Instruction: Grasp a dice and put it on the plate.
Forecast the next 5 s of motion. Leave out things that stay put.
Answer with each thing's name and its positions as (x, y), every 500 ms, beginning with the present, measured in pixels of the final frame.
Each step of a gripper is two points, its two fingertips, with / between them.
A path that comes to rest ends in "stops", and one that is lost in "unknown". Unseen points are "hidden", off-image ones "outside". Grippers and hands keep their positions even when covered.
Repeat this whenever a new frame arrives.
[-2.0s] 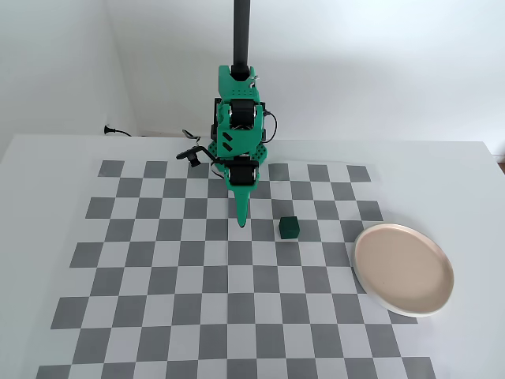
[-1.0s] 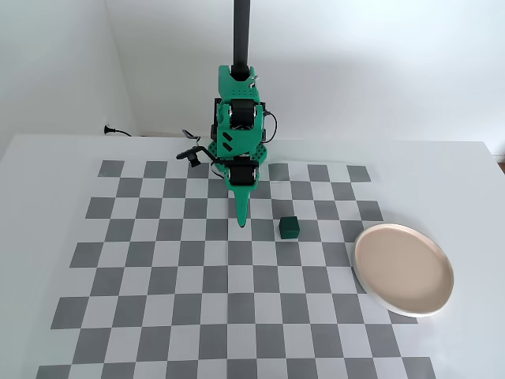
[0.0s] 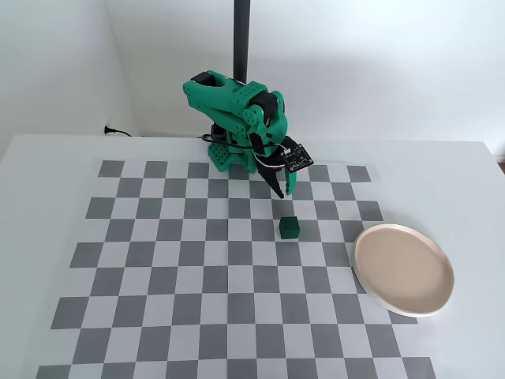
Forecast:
gripper: (282, 198)/(286, 197) (248, 228)/(257, 234) (230, 227)/(230, 227) (231, 227)/(231, 227) (227, 228)/(227, 228) (225, 228)/(225, 228) (239, 228)/(239, 228) (252, 233)/(271, 231) (263, 233)/(285, 228) (277, 225)/(299, 216) (283, 222)/(305, 211)

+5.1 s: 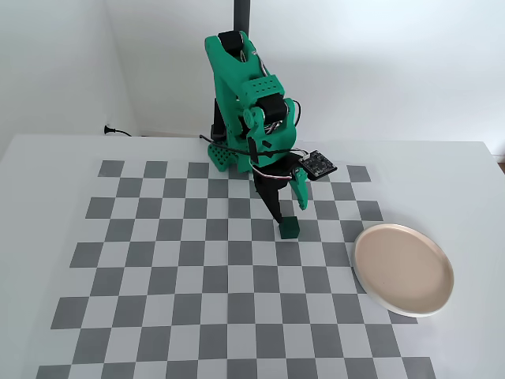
dark green cube: (289, 227) (289, 227) (289, 227) (289, 227) (289, 227) (288, 228) (287, 229) (285, 229) (281, 228) (288, 211) (314, 197)
gripper: (283, 224)/(304, 214) (281, 231)/(301, 220) (279, 234)/(300, 224) (282, 241)/(303, 230) (282, 244)/(303, 233) (279, 247)/(300, 237) (277, 245)/(296, 236) (277, 245)/(289, 239) (278, 245)/(290, 240) (282, 230)/(295, 225) (306, 213)/(319, 207)

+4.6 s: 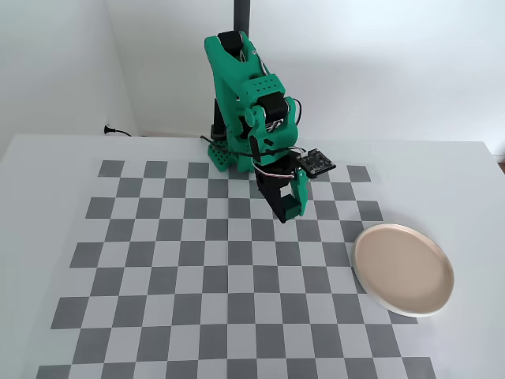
dark green cube: (290, 207) (320, 195) (360, 197) (397, 234) (402, 255) (397, 263) stops
gripper: (286, 225)/(299, 220) (312, 211)/(325, 204) (355, 214)/(368, 205) (396, 249)/(409, 241) (401, 271)/(413, 263) (399, 274)/(415, 263) (403, 256)/(419, 245) (404, 202)/(416, 195) (346, 137)/(346, 137) (279, 169)/(279, 169) (245, 209)/(245, 209)

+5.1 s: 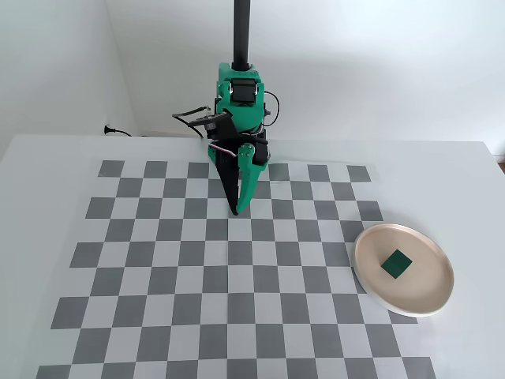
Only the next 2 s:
gripper: (239, 213)/(239, 213) (224, 229)/(224, 229) stops

